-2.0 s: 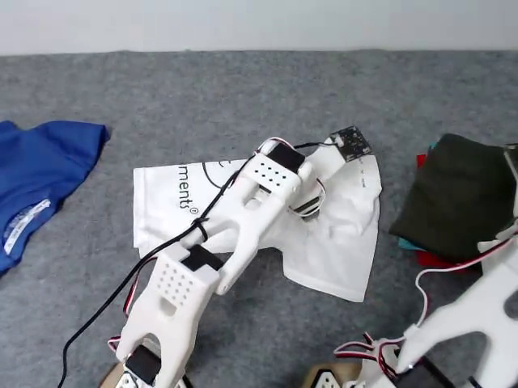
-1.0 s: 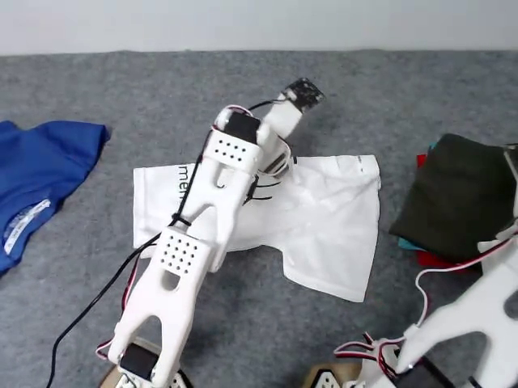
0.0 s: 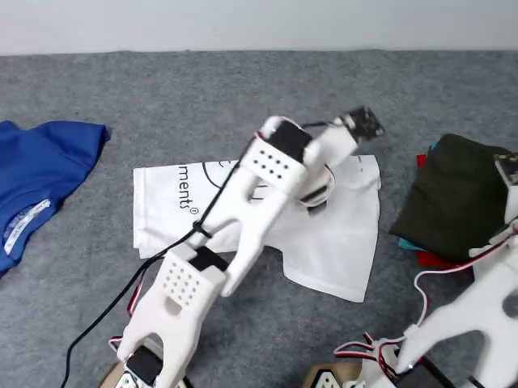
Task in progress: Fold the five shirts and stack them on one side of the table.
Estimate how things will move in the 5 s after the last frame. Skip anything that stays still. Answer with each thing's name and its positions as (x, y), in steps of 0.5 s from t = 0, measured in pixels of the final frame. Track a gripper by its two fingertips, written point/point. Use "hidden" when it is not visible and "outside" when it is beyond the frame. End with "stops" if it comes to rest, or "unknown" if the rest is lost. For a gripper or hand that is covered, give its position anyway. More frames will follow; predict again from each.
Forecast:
left gripper: (312, 210)/(304, 204) (278, 192)/(271, 186) (270, 180)/(262, 174) (297, 184)/(289, 178) (313, 195)/(306, 189) (323, 202)/(316, 195) (341, 211)/(335, 204) (355, 239)/(351, 232) (348, 236)/(342, 228) (325, 212)/(318, 205) (313, 218)/(307, 211)

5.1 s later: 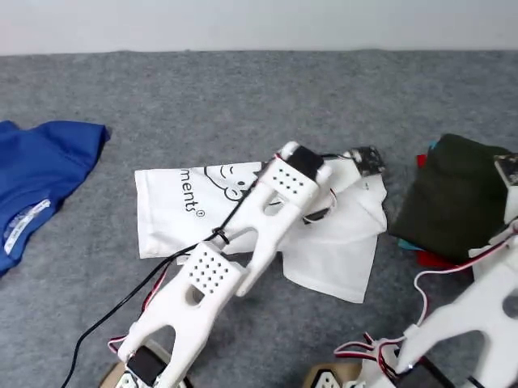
white printed T-shirt: (269, 217) (266, 217) (266, 217) (266, 217) (262, 213) (258, 209) (254, 205) stops
left gripper: (312, 221)/(305, 213) (297, 208)/(291, 201) (332, 228)/(326, 220) (333, 293)/(326, 273) (325, 268)/(318, 252) (316, 243)/(309, 231) (308, 218)/(301, 210) (303, 208)/(292, 198) (293, 214)/(283, 204) (265, 229)/(257, 221) (218, 221)/(205, 215)

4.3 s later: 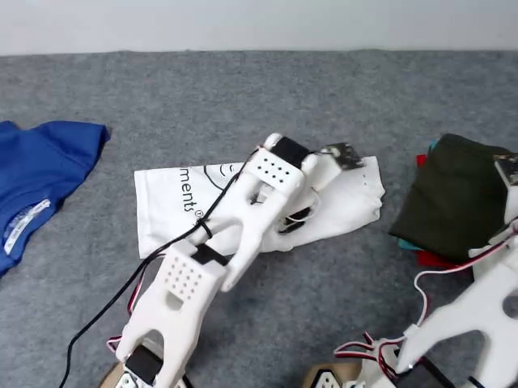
white printed T-shirt: (254, 205) (254, 205) (254, 205) (254, 205) (254, 204) (247, 204) (217, 204) (240, 202) (265, 202) (275, 201) (281, 201)
left gripper: (284, 232)/(278, 223) (237, 224)/(226, 217) (190, 216)/(174, 211) (152, 214)/(131, 210) (153, 228)/(132, 223) (145, 221)/(137, 219) (112, 210)/(104, 208) (173, 186)/(165, 183) (248, 193)/(240, 189) (291, 194)/(283, 188) (326, 203)/(314, 193)
right gripper: (478, 266)/(486, 272) (478, 266)/(486, 272) (478, 266)/(486, 272) (479, 267)/(487, 273) (487, 276)/(495, 282) (495, 286)/(502, 293) stops

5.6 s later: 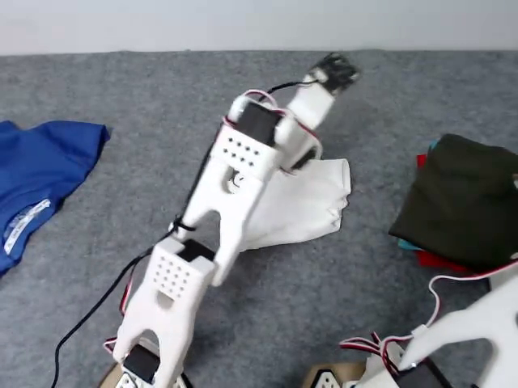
white printed T-shirt: (283, 201) (283, 201) (285, 204) (285, 204) (285, 204) (288, 208) stops
left gripper: (294, 175)/(282, 167) (287, 210)/(279, 203) (335, 263)/(329, 252) (271, 190)/(262, 183) (289, 217)/(281, 210) (325, 255)/(320, 246) (313, 258)/(307, 249) (304, 252)/(298, 243) (291, 220)/(283, 212) (224, 194)/(215, 190) (106, 213)/(97, 214)
right gripper: (495, 286)/(502, 293) (486, 289)/(494, 296) (486, 289)/(494, 296) (486, 289)/(494, 296) (486, 289)/(494, 296) (486, 289)/(494, 296) (486, 289)/(494, 296) (486, 289)/(494, 296) (473, 276)/(481, 283) (428, 242)/(442, 246) (368, 204)/(388, 204)

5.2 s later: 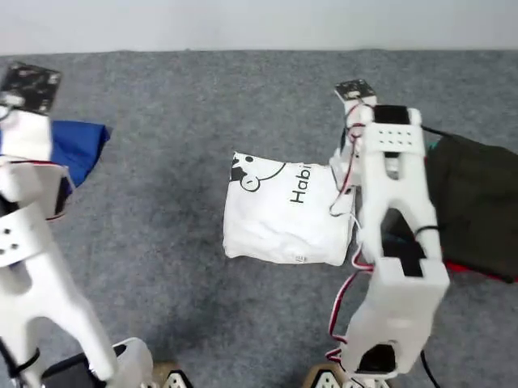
white printed T-shirt: (289, 211) (286, 210) (286, 201) (286, 201) (286, 201) (298, 197) (313, 193) (317, 190) (313, 188) stops
left gripper: (59, 221)/(49, 224) (53, 223)/(43, 226) (53, 226)/(44, 229) (53, 226)/(44, 229) (53, 226)/(44, 229) (53, 226)/(44, 229) (53, 226)/(44, 229) (55, 227)/(45, 230) (57, 229)/(47, 232) (59, 231)/(49, 235) (56, 236)/(46, 240)
right gripper: (344, 189)/(367, 187) (329, 192)/(354, 187) (337, 175)/(349, 171) (321, 187)/(339, 183) (304, 199)/(330, 195) (319, 193)/(338, 186) (341, 182)/(350, 173) (344, 171)/(355, 163) (334, 160)/(357, 157) (324, 154)/(355, 155) (311, 169)/(342, 175)

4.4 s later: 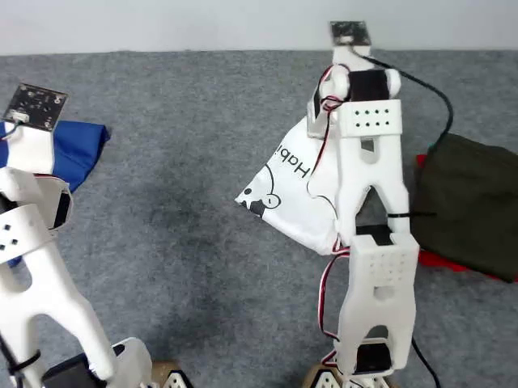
white printed T-shirt: (310, 187) (310, 187) (323, 184) (356, 179) (389, 173) (421, 175) (451, 188) (469, 196) (468, 197) stops
left gripper: (59, 230)/(49, 234) (57, 235)/(47, 239) (55, 239)/(45, 242) stops
right gripper: (326, 151)/(358, 151) (314, 166)/(345, 171) (321, 174)/(349, 181) (360, 173)/(381, 178) (398, 171)/(413, 174) (436, 174)/(447, 176) (474, 182)/(484, 185) (485, 192)/(495, 196) (455, 204)/(466, 208) (431, 203)/(443, 207) (444, 186)/(455, 190)

